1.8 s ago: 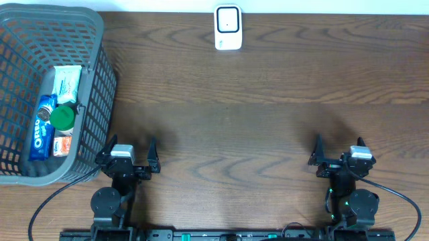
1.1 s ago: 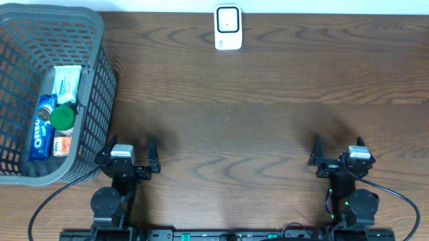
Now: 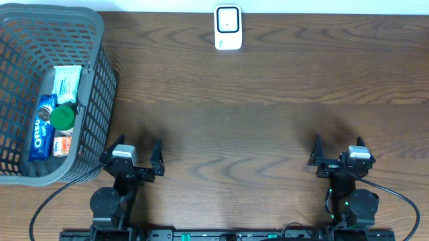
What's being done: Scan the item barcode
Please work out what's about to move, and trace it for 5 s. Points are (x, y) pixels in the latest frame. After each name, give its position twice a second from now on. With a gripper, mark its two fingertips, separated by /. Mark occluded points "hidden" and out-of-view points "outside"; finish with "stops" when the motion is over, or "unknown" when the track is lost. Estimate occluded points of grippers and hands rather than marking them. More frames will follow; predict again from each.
robot's left gripper: (124, 136)/(158, 140) (127, 133)/(161, 139) (147, 139)/(176, 144) (86, 108)/(129, 95) outside/(31, 64) (27, 119)/(58, 94) (41, 130)/(70, 109) (56, 137)/(84, 119) (59, 140)/(86, 122) (62, 134)/(86, 115) (63, 134)/(80, 121)

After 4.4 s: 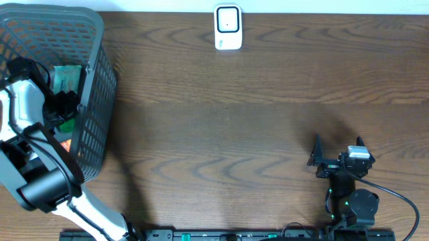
white bottle with green cap: (65, 120) hidden hidden hidden hidden hidden (261, 116) stops
robot's left gripper: (57, 132)/(82, 112) (67, 134)/(84, 121) (16, 76)/(40, 58) (211, 69)/(237, 73) (244, 116)/(264, 119) (248, 122)/(275, 127) (159, 31)/(204, 27) (20, 128)/(40, 92) (71, 162)/(76, 131) (72, 165)/(74, 136) (56, 147)/(60, 133)

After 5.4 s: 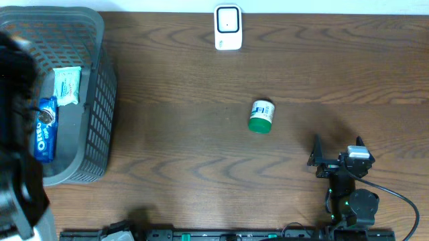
small orange packet: (20, 44) (193, 99) (224, 118) stops
blue Oreo pack: (45, 130) (45, 130) (45, 130) (45, 130) (45, 130) (45, 130) (45, 130) (44, 129) (41, 121) hidden (195, 84)
robot's left gripper: (4, 56)/(14, 37) (183, 95)/(199, 89) (216, 123)/(228, 111) (186, 73)/(214, 50) outside/(36, 84) (24, 131)/(58, 115) (14, 135)/(48, 122) (31, 139)/(57, 129) (51, 133)/(53, 132) (9, 49)/(11, 48) (192, 83)/(194, 83)

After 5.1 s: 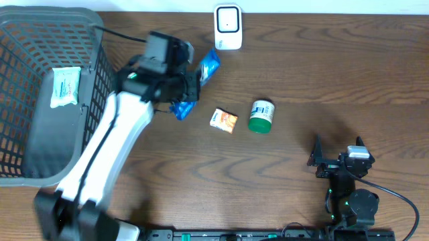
blue Oreo pack: (195, 84) (201, 113) (201, 120) stops
mint-green wipes pack: (66, 86) (66, 86) (66, 86) (66, 86) (66, 86) (66, 86) (65, 85) (79, 82) (123, 76) (168, 69) (204, 120)
robot's left gripper: (193, 87)/(195, 87) (199, 116)/(203, 115) (166, 112)/(193, 106) (56, 52)/(101, 38) (27, 70)/(67, 62) (42, 86)/(76, 83) (49, 86)/(81, 84) (65, 92)/(75, 91) (32, 74)/(43, 71) (127, 34)/(146, 38) (218, 65)/(226, 67)

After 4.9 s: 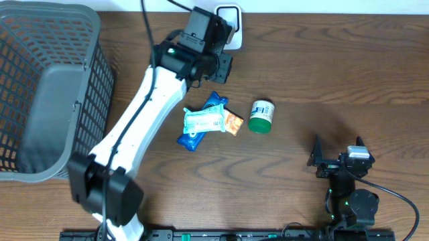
robot's left gripper: (218, 64)/(226, 66) (211, 65)/(220, 68) (207, 63)/(219, 67) (176, 71)/(208, 79) (179, 103)/(209, 87) (191, 118)/(207, 92) (201, 114)/(203, 111) (198, 100)/(199, 99) (199, 108)/(215, 83) (203, 116)/(212, 99) (205, 120)/(209, 112)
robot's right gripper: (318, 135)/(355, 137) (318, 135)/(355, 137) (318, 135)/(355, 137) (315, 136)/(351, 136) (314, 136)/(350, 136) (309, 139)/(343, 139) stops

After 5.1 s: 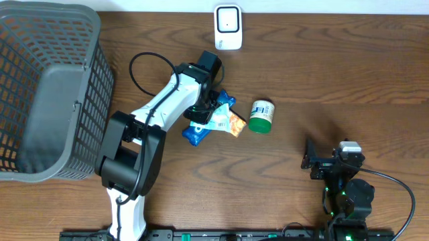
white bottle with green cap: (261, 116) (262, 116) (263, 116) (267, 117) (267, 117) (267, 117) (267, 117) (268, 118) (269, 122) (270, 125) (272, 127)
small orange packet: (233, 123) (235, 124) (237, 125) (235, 125) (235, 125) (235, 125) (235, 125) (235, 126) (234, 126) (232, 129) (229, 132)
mint-green wipes pack: (210, 118) (233, 114) (256, 111) (249, 110) (247, 110) (247, 110) (247, 110) (248, 111) stops
robot's left gripper: (208, 117)/(209, 115) (216, 107)/(216, 106) (249, 104)/(250, 103) (259, 100)/(260, 99) (221, 85)/(243, 74) (100, 51)/(135, 31) (76, 82)/(114, 61) (75, 87)/(114, 66) (76, 91)/(115, 71) (76, 97)/(115, 77) (70, 102)/(110, 80)
robot's right gripper: (309, 139)/(343, 139) (309, 139)/(343, 139) (311, 135)/(346, 135) (315, 130)/(351, 129) (297, 139)/(329, 129) (274, 113)/(306, 105) (247, 86)/(273, 81) (243, 104)/(266, 102) (244, 108)/(260, 105) (244, 119)/(251, 118) (246, 119)/(246, 119)

